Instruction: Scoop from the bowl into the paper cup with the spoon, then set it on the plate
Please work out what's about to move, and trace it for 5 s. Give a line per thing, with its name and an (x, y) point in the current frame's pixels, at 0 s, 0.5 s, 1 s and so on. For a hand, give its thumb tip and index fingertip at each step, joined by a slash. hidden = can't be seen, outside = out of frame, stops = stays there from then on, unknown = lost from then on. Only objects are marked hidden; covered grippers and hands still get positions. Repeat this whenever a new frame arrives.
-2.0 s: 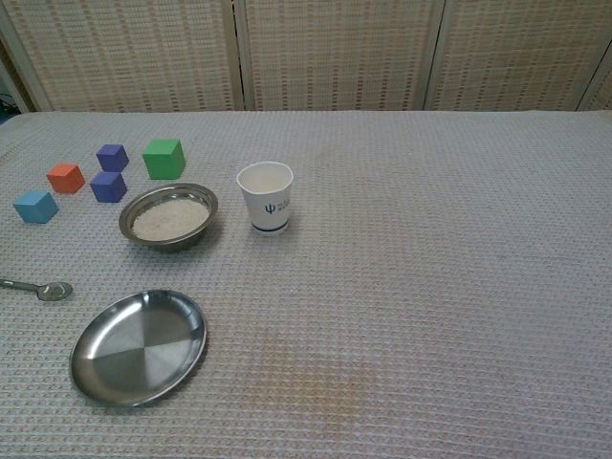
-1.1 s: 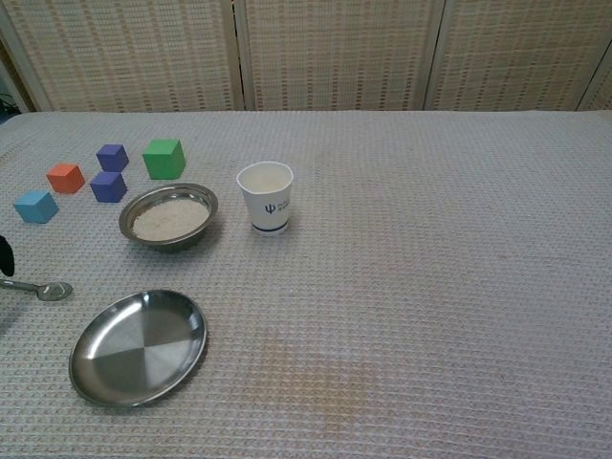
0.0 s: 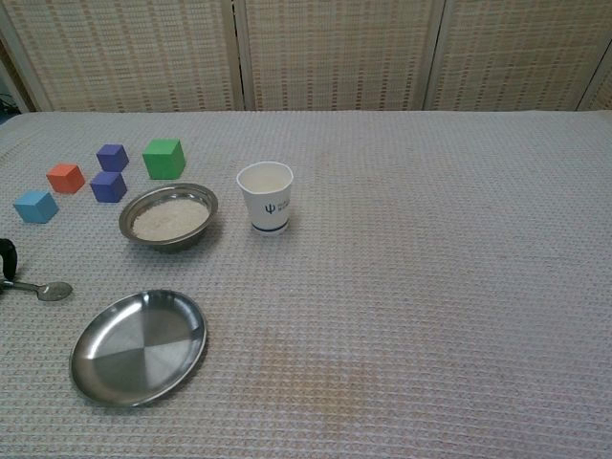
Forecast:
metal spoon: (33, 289) (32, 290) (33, 289) (29, 285) (28, 255) (57, 203) (111, 184) (126, 177) (129, 187) (134, 200) (132, 198)
left robot hand: (2, 286)/(10, 278) (2, 289)/(9, 280) (0, 291)/(6, 282) (0, 285)/(4, 277) (1, 255)/(3, 248) (21, 201)/(28, 194) (80, 176)/(87, 169) (96, 162)/(105, 153) (105, 173)/(114, 164) (110, 186)/(119, 177) (106, 188)/(113, 178)

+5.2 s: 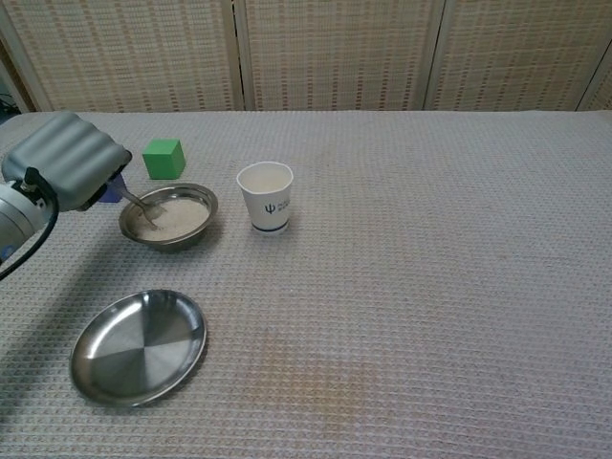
metal spoon: (131, 198) (127, 193) (129, 173) (161, 143) (201, 151) (220, 162) (233, 164) (244, 160) (248, 149) (247, 135) (237, 124)
left robot hand: (104, 188)/(111, 179) (95, 190)/(100, 182) (99, 177)/(104, 171) (130, 147)/(134, 141) (168, 149)/(173, 143) (187, 156)/(192, 149) (201, 152)/(206, 145) (213, 144)/(220, 135) (217, 132)/(226, 123) (215, 118)/(224, 109) (202, 106)/(210, 96)

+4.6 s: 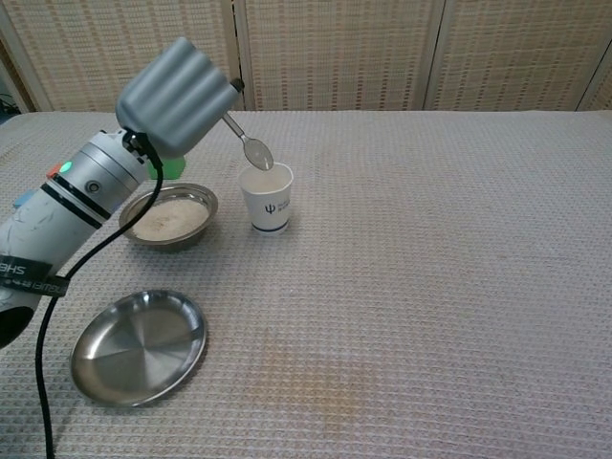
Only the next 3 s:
metal spoon: (242, 137) (235, 120) (225, 167) (159, 273) (122, 323) (111, 340) (111, 340)
left robot hand: (212, 118)/(221, 109) (199, 102)/(207, 91) (187, 155)/(194, 147) (127, 260)/(136, 253) (96, 302)/(130, 267) (83, 296)/(134, 232) outside

